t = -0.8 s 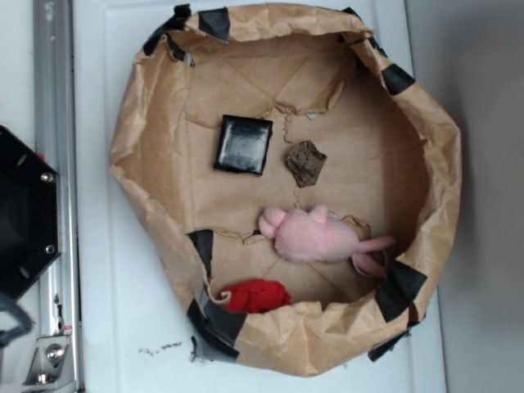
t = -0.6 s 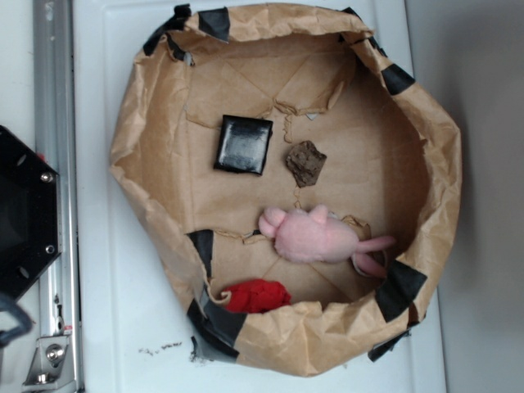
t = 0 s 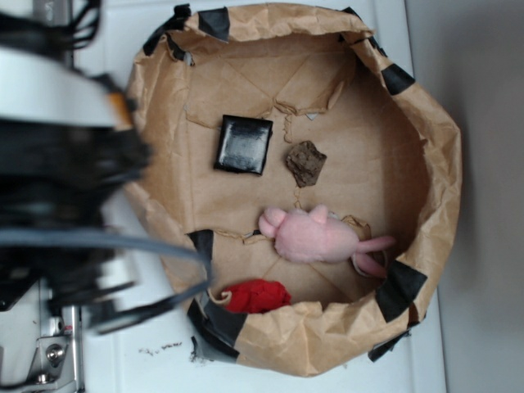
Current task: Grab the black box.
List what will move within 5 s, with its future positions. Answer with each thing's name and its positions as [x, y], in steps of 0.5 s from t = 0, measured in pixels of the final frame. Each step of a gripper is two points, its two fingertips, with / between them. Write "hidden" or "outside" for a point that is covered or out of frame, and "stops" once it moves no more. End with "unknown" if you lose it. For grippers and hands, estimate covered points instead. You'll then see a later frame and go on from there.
robot gripper: [86, 246]/[86, 123] [222, 212]/[229, 99] [269, 193]/[269, 90] [275, 188]/[271, 91] [261, 187]/[265, 93] [248, 184]/[259, 94] [228, 180]/[246, 93] [221, 178]/[241, 93] [230, 180]/[250, 98] [227, 186]/[251, 107] [218, 195]/[246, 119]

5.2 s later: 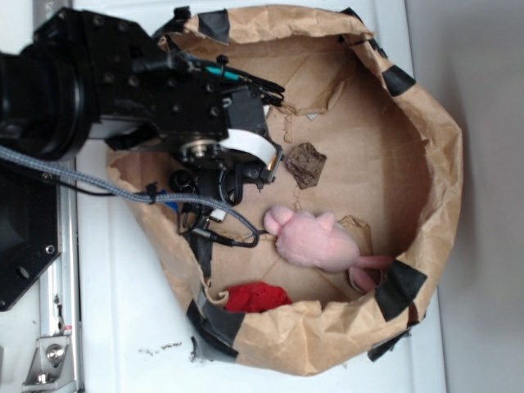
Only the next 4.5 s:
robot gripper: [213, 196]/[241, 123] [213, 188]/[235, 118] [213, 179]/[232, 115] [208, 170]/[232, 105] [201, 160]/[229, 88] [196, 164]/[223, 92] [195, 171]/[219, 98] [197, 177]/[217, 103] [205, 180]/[224, 108] [206, 180]/[225, 108]

